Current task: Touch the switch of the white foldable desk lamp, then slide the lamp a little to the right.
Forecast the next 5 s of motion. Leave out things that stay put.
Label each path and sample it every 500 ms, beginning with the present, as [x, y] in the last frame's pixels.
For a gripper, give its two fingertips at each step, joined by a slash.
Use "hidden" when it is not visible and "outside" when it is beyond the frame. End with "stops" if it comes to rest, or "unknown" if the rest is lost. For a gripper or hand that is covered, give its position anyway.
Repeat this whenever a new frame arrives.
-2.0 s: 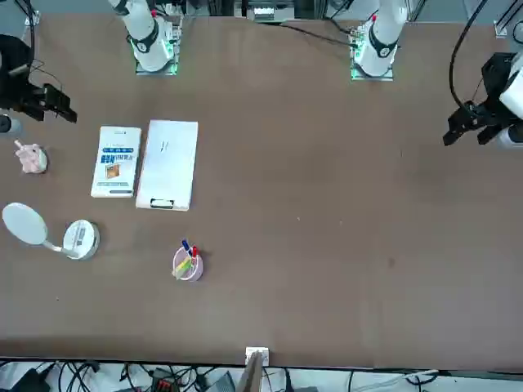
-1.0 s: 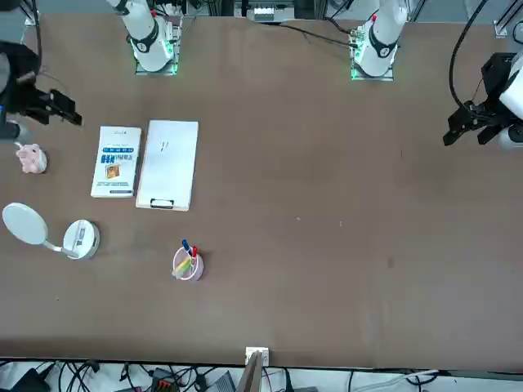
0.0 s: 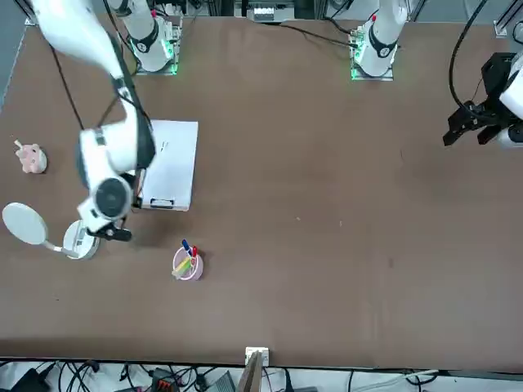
left gripper: [139, 203]/[114, 203] [124, 207]/[100, 203] [119, 214]/[103, 211] [116, 218]/[106, 216] [115, 221]/[107, 219] [114, 223]/[109, 222] [114, 226]/[109, 225] [114, 229]/[109, 229] stops

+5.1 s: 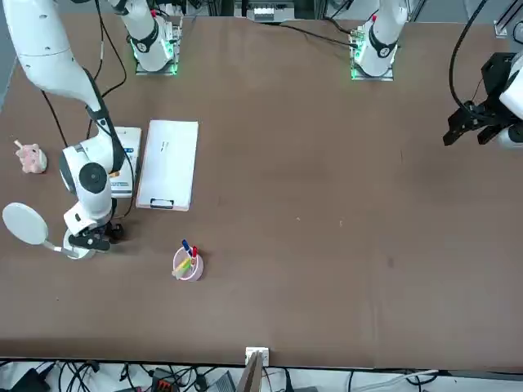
left gripper: [113, 233]/[108, 232] [113, 233]/[108, 232] [110, 229]/[101, 229] [110, 229]/[86, 226] [105, 229]/[79, 234] [97, 227]/[74, 242] [90, 226]/[71, 248] [85, 227]/[72, 252] [83, 229]/[73, 256] stops

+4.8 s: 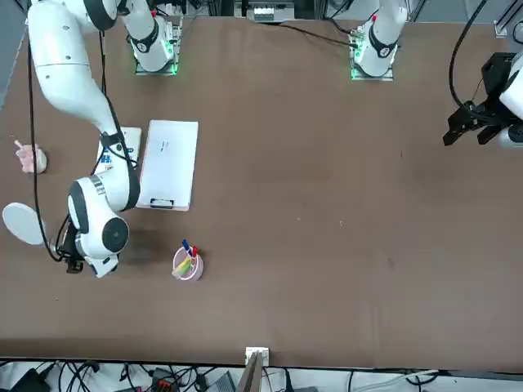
white foldable desk lamp: [51, 231] [51, 231] [51, 231] [51, 230] [51, 229] [48, 223] [44, 217] [43, 209] [44, 201] [42, 199] [41, 197]
left gripper: [83, 229]/[74, 256] [75, 231]/[66, 257] [72, 234]/[66, 256] [71, 238]/[67, 253] [70, 242]/[68, 251] [63, 235]/[60, 244] [57, 229]/[53, 237] [53, 220]/[48, 227] [52, 211]/[47, 218] [49, 209]/[44, 215] [47, 207]/[41, 214]

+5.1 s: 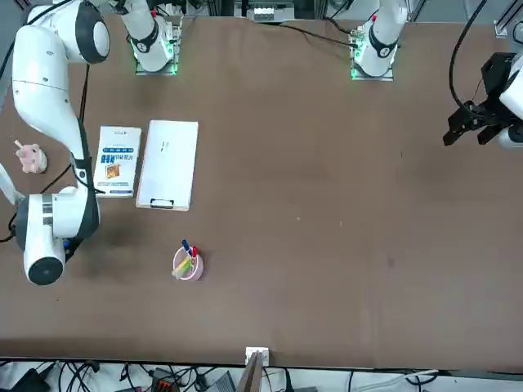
left gripper: [47, 207]/[41, 213] [46, 206]/[40, 212] [46, 206]/[40, 212] [51, 205]/[40, 215] [56, 202]/[37, 219] [56, 202]/[37, 219] [57, 202]/[38, 219] [61, 203]/[41, 220] [66, 205]/[43, 222] [72, 204]/[45, 220] [79, 199]/[49, 213]

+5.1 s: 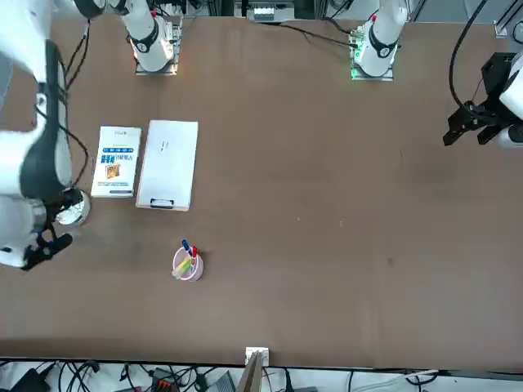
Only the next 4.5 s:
left gripper: [81, 197]/[51, 211] [73, 177]/[39, 188] [56, 152]/[21, 163] [51, 136]/[15, 143] [56, 139]/[21, 145] [62, 142]/[26, 146] [62, 141]/[27, 144] [59, 131]/[22, 131] [59, 120]/[22, 120] [60, 118]/[23, 117]

